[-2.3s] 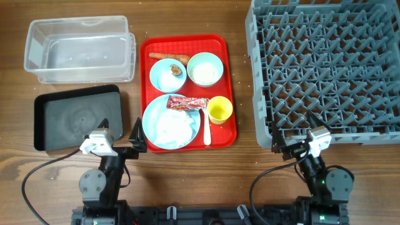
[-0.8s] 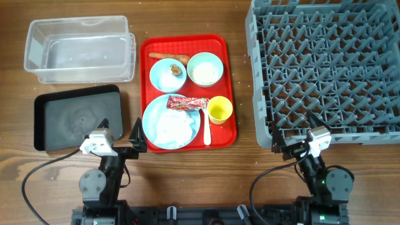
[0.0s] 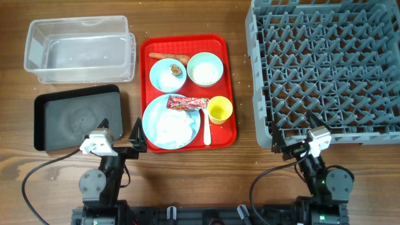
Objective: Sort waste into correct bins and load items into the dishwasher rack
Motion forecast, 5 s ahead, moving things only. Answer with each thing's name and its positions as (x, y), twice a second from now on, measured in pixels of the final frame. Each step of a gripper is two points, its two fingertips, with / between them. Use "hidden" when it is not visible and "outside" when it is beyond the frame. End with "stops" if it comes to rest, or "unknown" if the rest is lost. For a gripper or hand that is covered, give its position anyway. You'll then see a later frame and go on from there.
small blue bowl: (168, 76) (168, 76) (168, 76) (168, 76) (168, 76) (168, 76) (168, 76) (168, 76) (158, 80) (132, 90) (106, 101)
brown food scrap: (176, 70) (176, 70) (176, 70) (176, 70) (176, 70) hidden hidden hidden hidden hidden (97, 108)
robot's left gripper: (107, 119)/(138, 119) (107, 119)/(138, 119) (107, 118)/(138, 118) (101, 101)/(135, 103) (108, 52)/(145, 54) (153, 65)/(183, 69) (166, 78)/(183, 83) (177, 82)/(180, 83) (178, 82)/(178, 82) (162, 61)/(162, 61) (115, 85)/(115, 85)
robot's right gripper: (274, 121)/(307, 111) (274, 121)/(307, 111) (274, 121)/(307, 111) (280, 117)/(315, 106) (292, 96)/(332, 81) (277, 62)/(307, 56) (268, 70)/(288, 69) (267, 74)/(288, 74) stops

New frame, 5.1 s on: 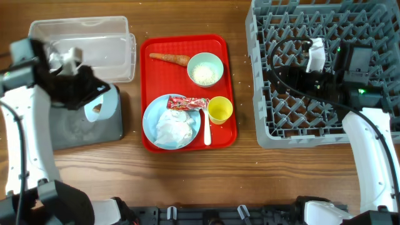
small blue bowl: (101, 103) (92, 101) (82, 99) (80, 100) (81, 104) (92, 88) (149, 60) (156, 71) (158, 76) stops
brown food scrap: (97, 108) hidden hidden hidden hidden (75, 127) hidden hidden (76, 128) stops
red candy wrapper: (188, 103) (188, 103) (188, 103) (188, 103) (188, 103) (188, 103) (188, 103) (188, 103) (188, 103) (188, 103) (182, 110)
robot's left gripper: (109, 87)/(109, 87) (89, 99)/(89, 99) (74, 94)/(74, 94) (73, 97)/(73, 97) (73, 98)/(73, 98) (81, 87)/(81, 87) (160, 55)/(160, 55) (172, 72)/(173, 73) (159, 86)/(181, 86) (170, 110)/(193, 105) (176, 119)/(179, 118)

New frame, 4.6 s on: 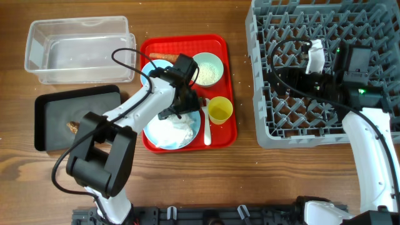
red candy wrapper: (188, 103) (180, 111) (150, 67) hidden (101, 48) (101, 48) (101, 48) hidden (101, 48) stops
large crumpled white napkin: (173, 127) (172, 129) (145, 96) (111, 60) (101, 54) (101, 54) (101, 54) hidden (101, 54) stops
small crumpled white napkin: (181, 133) (183, 134) (178, 130) (180, 133) (181, 134) (181, 134) (181, 136) (155, 85) (104, 61) (91, 59) (91, 59)
robot's left gripper: (169, 114)/(192, 108) (177, 117)/(178, 117) (165, 80)/(165, 80) (84, 19)/(84, 19) (69, 30)/(101, 21) (151, 106)/(181, 105) (174, 120)/(184, 119) (164, 86)/(164, 86) (73, 32)/(96, 22) (76, 25)/(109, 14) (159, 40)/(187, 43)

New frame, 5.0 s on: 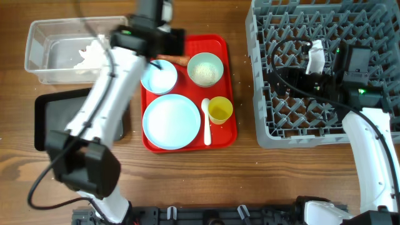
yellow cup: (219, 109) (219, 109) (219, 109) (219, 109) (220, 111) (212, 79) (205, 66) (201, 67) (220, 57) (263, 90) (288, 113)
robot's left gripper: (159, 40)/(187, 43) (167, 59)/(195, 58) (158, 71)/(182, 65) (198, 105)/(218, 107) (210, 109)/(211, 109) (202, 83)/(202, 83) (191, 63)/(191, 63) (190, 63)/(190, 63) (185, 63)/(191, 58) (163, 78)/(181, 74) (163, 79)/(182, 78)
robot's right gripper: (267, 77)/(287, 77) (268, 69)/(288, 70) (242, 74)/(266, 73) (263, 75)/(287, 79) (266, 77)/(289, 81) (249, 70)/(269, 70) (229, 74)/(234, 52) (208, 81)/(210, 65) (228, 65)/(238, 59) (283, 89)/(304, 94) (283, 112)/(304, 117)

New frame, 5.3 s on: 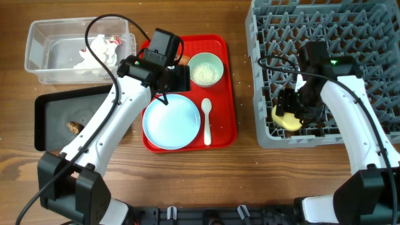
yellow cup: (287, 117) (280, 123) stops
pale green bowl: (205, 69) (205, 69) (205, 69) (205, 69) (206, 69) (207, 68) (205, 70) (184, 79) (152, 91) (126, 98) (101, 106)
white rice: (204, 73) (204, 73) (204, 73) (204, 73) (205, 73) hidden hidden hidden (151, 98) (122, 113) (94, 129)
robot's left gripper: (164, 81)/(187, 80) (163, 81)/(187, 80) (163, 82)/(189, 81) (177, 63)/(201, 65) (192, 75)/(211, 77) (213, 72)/(227, 86) (217, 80)/(220, 84) (216, 82)/(216, 82) (155, 93)/(155, 93) (99, 99)/(99, 99) (93, 98)/(93, 98)
robot's right gripper: (279, 114)/(303, 119) (277, 102)/(308, 108) (241, 79)/(269, 78) (261, 58)/(290, 61) (260, 54)/(288, 58) (260, 55)/(288, 60) (260, 57)/(288, 61) (260, 57)/(289, 62) (260, 57)/(289, 62) (261, 60)/(289, 64) (261, 62)/(290, 65)

